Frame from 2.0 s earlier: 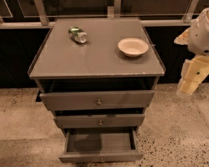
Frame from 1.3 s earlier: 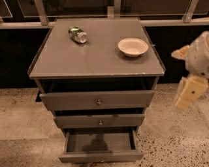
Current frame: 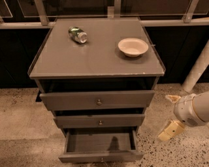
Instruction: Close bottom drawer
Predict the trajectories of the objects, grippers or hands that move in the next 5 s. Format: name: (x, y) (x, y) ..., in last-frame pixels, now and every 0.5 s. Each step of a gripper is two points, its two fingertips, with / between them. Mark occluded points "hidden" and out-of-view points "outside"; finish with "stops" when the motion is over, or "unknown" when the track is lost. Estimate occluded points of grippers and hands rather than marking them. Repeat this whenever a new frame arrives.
robot gripper: (158, 139)/(166, 97) (149, 152)/(160, 114) (143, 156)/(152, 127) (138, 155)/(144, 137) (138, 150)/(139, 145) (139, 149)/(139, 146) (138, 150)/(139, 147) (137, 150)/(137, 148) (135, 152)/(135, 149) (134, 154)/(134, 151) (131, 156)/(131, 154)

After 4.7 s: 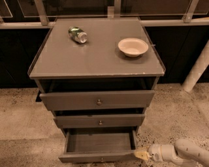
gray wooden drawer: (101, 146) (101, 146) (101, 146) (101, 146) (101, 146) (101, 145) (101, 143) (101, 142) (101, 142) (101, 140) (101, 139)
robot gripper: (134, 154)/(134, 151) (129, 158)/(130, 155) (127, 160)/(128, 158) (126, 161)/(127, 159) (127, 162)/(127, 160) (128, 159)/(129, 157) (130, 155)/(130, 153) (131, 152)/(131, 150) (130, 151)/(131, 149) (130, 149)/(130, 147) (129, 147)/(130, 145)

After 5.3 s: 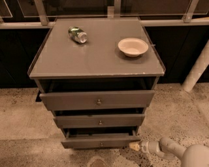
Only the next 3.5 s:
gray wooden drawer: (101, 138) (101, 137) (101, 135) stops
robot gripper: (129, 145)/(130, 144) (128, 142)/(129, 140) (128, 140)/(128, 138) (127, 137)/(127, 135) (126, 136)/(127, 134) (128, 137)/(128, 135) (131, 140)/(132, 138) (131, 141)/(131, 139)

